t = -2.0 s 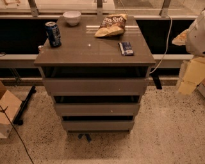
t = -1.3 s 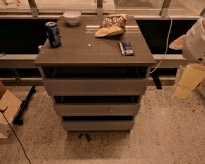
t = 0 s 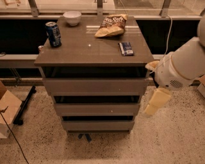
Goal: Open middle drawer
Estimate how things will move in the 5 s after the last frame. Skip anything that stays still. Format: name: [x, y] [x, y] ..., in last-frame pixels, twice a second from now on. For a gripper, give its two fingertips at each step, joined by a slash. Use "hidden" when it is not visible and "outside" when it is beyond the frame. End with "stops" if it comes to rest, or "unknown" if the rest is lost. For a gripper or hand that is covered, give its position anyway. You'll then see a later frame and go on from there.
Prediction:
robot gripper: [146, 66]/[146, 115] [133, 74]/[131, 120] [127, 82]/[123, 124] [124, 88]/[120, 126] [124, 91]/[119, 127] [122, 91]/[116, 125] [122, 92]/[113, 123] [124, 93]/[112, 121] [126, 95]/[112, 120] [127, 98]/[114, 120] [129, 98]/[116, 118]

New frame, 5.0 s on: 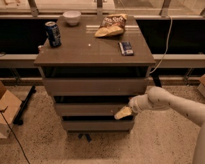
robot gripper: [129, 98]/[116, 118] [126, 99]/[113, 117] [124, 100]/[114, 116] [123, 102]/[116, 114] [122, 104]/[118, 112] [122, 104]/[118, 111] [122, 103]/[117, 111] [123, 103]/[113, 117] [124, 105]/[115, 121] [123, 109]/[118, 119] [124, 111]/[120, 119]

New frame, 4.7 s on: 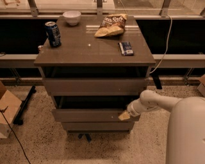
grey drawer: [96, 111] [96, 112] [96, 113] [96, 114] [96, 114] [96, 115] [96, 115] [96, 115] [96, 116] [96, 118] [96, 120]
robot gripper: [123, 111]/[119, 118] [124, 112]/[120, 119] [124, 113]/[121, 120] [125, 114]/[120, 122] [127, 113]/[119, 127] [128, 112]/[118, 130] [127, 113]/[118, 132] [127, 115]/[120, 135] [126, 119]/[121, 136] [124, 125]/[122, 136] [124, 129]/[120, 140]

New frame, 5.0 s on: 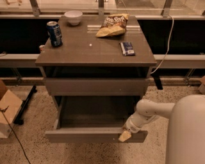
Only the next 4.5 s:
grey drawer: [96, 120] [96, 122] [96, 122] [96, 122] [96, 122] [96, 124] [96, 126] [95, 127] stops
robot gripper: [124, 129]/[120, 140] [124, 131]/[118, 149] [124, 131]/[118, 152] [125, 132]/[119, 153] [126, 133]/[119, 152] [128, 138]/[124, 148] [127, 141]/[125, 150] [127, 144]/[125, 153] [126, 145]/[123, 156] [126, 147]/[122, 158]

